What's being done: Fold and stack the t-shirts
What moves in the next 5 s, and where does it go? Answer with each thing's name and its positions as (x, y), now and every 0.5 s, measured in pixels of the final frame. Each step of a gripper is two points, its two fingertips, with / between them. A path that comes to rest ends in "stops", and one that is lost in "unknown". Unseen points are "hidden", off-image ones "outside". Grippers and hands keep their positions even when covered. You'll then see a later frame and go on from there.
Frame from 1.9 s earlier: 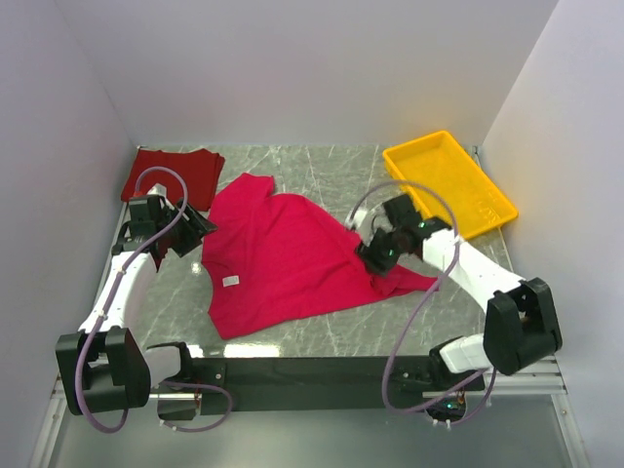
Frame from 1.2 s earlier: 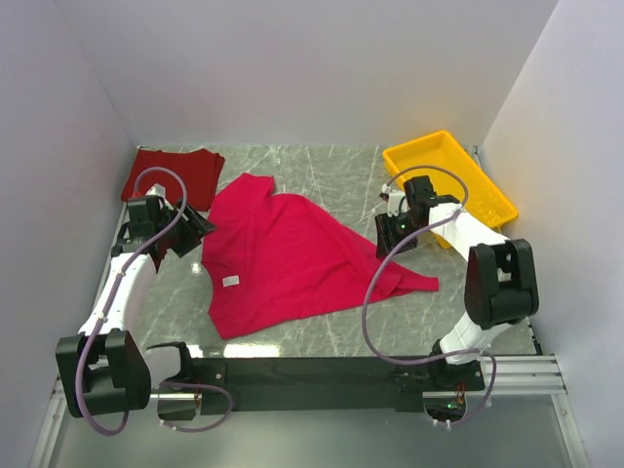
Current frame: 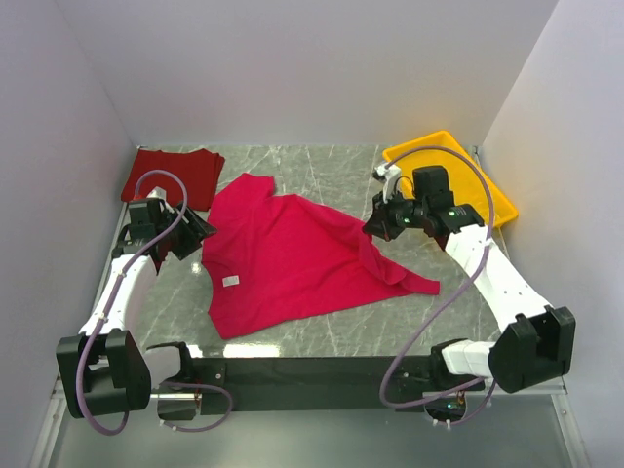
bright pink-red t-shirt: (287, 259) (282, 261) (282, 261) (282, 261) (282, 261) (282, 261) (285, 260) (294, 256) (305, 248) stops
robot's left gripper: (201, 243)/(215, 230) (201, 242)/(215, 228) (202, 242)/(216, 228) (202, 245)/(216, 231) (202, 245)/(216, 231) (201, 245)/(215, 231) (200, 247)/(214, 233) (200, 244)/(213, 230) (200, 240)/(214, 227) (197, 229)/(211, 218) (205, 216)/(219, 208)
robot's right gripper: (364, 228)/(364, 228) (337, 293)/(338, 284) (336, 285)/(345, 275) (319, 295)/(328, 289) (318, 300)/(327, 294) (322, 300)/(322, 300) (324, 250)/(324, 250) (375, 193)/(375, 193) (379, 151)/(379, 151) (380, 157)/(380, 157) (379, 156)/(379, 156)

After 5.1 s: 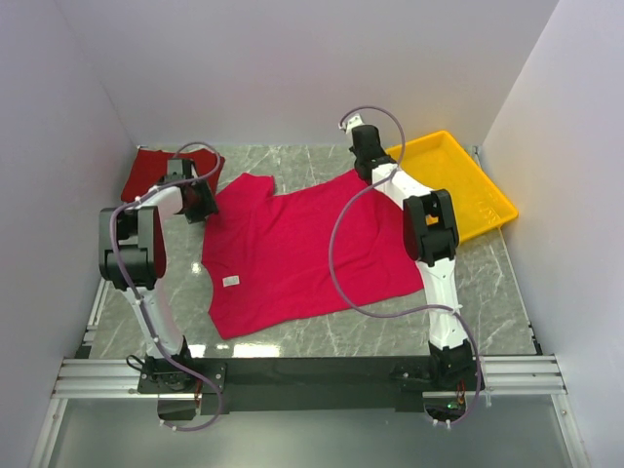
bright pink-red t-shirt: (306, 248) (305, 244) (303, 237) (301, 233) (301, 230) (300, 227) (294, 200) (272, 155) (262, 152) (274, 217) (288, 273)
robot's left gripper: (205, 218)/(218, 213) (212, 211)/(212, 211) (201, 183)/(201, 183) (202, 183)/(202, 183) (200, 179)/(200, 179) (197, 175)/(197, 175) (171, 144)/(171, 144) (119, 102)/(119, 102) (14, 88)/(14, 88) (53, 106)/(53, 106) (172, 187)/(172, 187)
robot's right gripper: (381, 155)/(381, 155) (381, 155)/(381, 155) (384, 144)/(384, 144) (382, 148)/(382, 148) (381, 148)/(381, 148) (378, 145)/(378, 145) (385, 117)/(385, 117) (411, 80)/(411, 80) (498, 32)/(498, 32) (475, 84)/(475, 84) (407, 180)/(407, 180)

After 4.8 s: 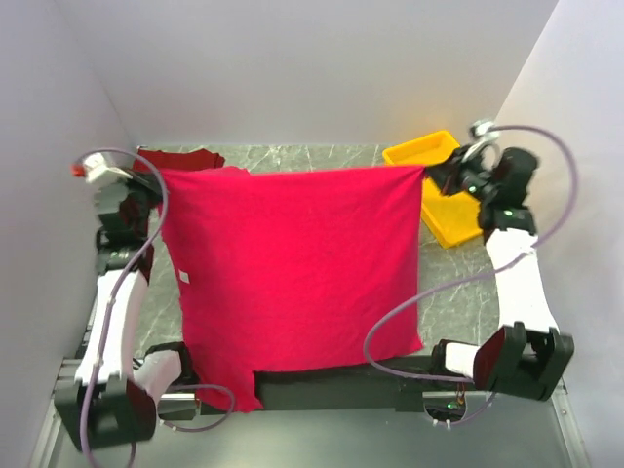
robot's left gripper: (156, 172)/(156, 172) (186, 192)/(186, 192) (189, 183)/(189, 183) (189, 185)/(189, 185) (191, 187)/(191, 187) (186, 193)/(186, 193) (183, 199)/(183, 199) (181, 200)/(181, 200) (182, 208)/(182, 208) (183, 211)/(183, 211) (183, 215)/(183, 215)
robot's right gripper: (425, 167)/(425, 167) (387, 184)/(387, 184) (388, 169)/(388, 169) (387, 173)/(387, 173) (384, 174)/(384, 174) (390, 180)/(390, 180) (393, 185)/(393, 185) (395, 189)/(395, 189) stops

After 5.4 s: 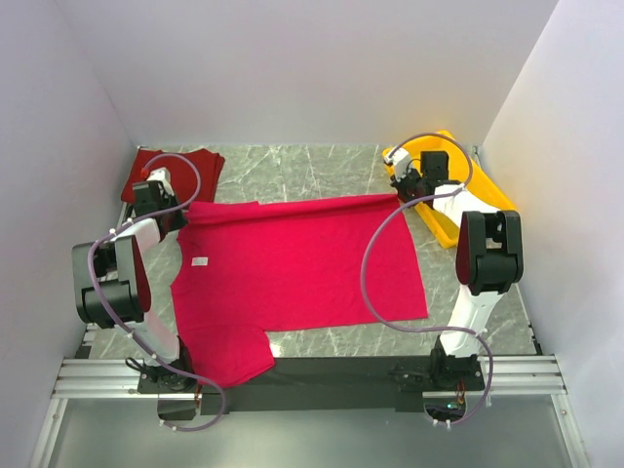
robot's left gripper: (184, 219)/(184, 219) (166, 214)/(186, 208) (166, 201)/(187, 193) (188, 214)/(202, 205) (197, 211)/(200, 209) (201, 212)/(201, 212) (198, 240)/(204, 238) (184, 227)/(200, 222) (190, 220)/(201, 214) (195, 212)/(201, 209) (202, 209)/(202, 209)
robot's right gripper: (400, 196)/(400, 196) (397, 199)/(408, 188) (389, 199)/(400, 189) (386, 200)/(398, 192) (385, 206)/(397, 198) stops

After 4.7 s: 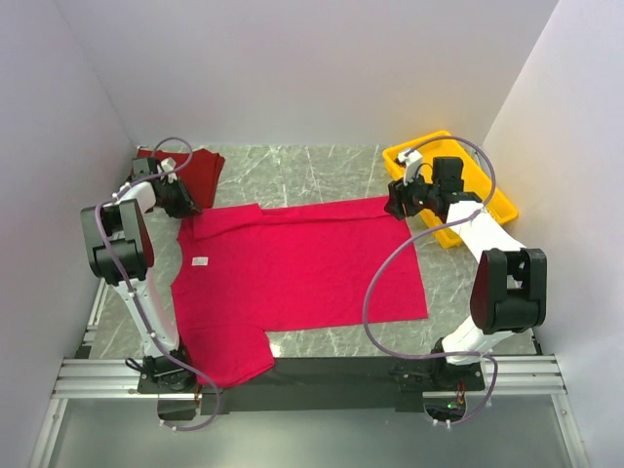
robot's left gripper: (199, 212)/(201, 211) (201, 206)/(201, 206) (206, 228)/(206, 228) (207, 244)/(207, 244) (187, 247)/(199, 244) (199, 230)/(213, 223) (219, 226)/(233, 222) (232, 223)/(232, 223) (232, 216)/(232, 216) (234, 253)/(256, 255) (213, 236)/(235, 233)

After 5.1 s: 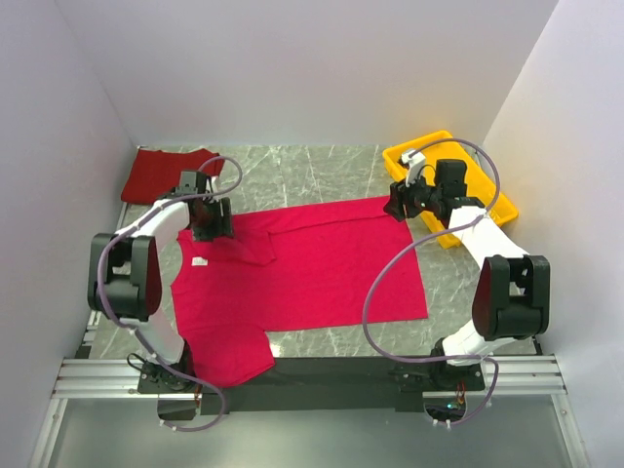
robot's left gripper: (215, 240)/(234, 237) (230, 244)/(230, 244) (217, 260)/(237, 256) (196, 235)/(222, 221) (184, 233)/(197, 220) (185, 227)/(193, 220) (184, 224)/(184, 224) (180, 223)/(183, 220) (137, 208)/(160, 185) (160, 265)/(174, 237) (165, 281)/(179, 252)
robot's right gripper: (384, 208)/(396, 200) (388, 207)/(400, 200) (389, 207)/(401, 199) (388, 207)/(400, 199) (389, 208)/(401, 201) (389, 209)/(402, 202) (391, 210)/(404, 203) (392, 211)/(404, 204) (398, 247)/(403, 232) (398, 293)/(396, 275) (402, 309)/(399, 291)

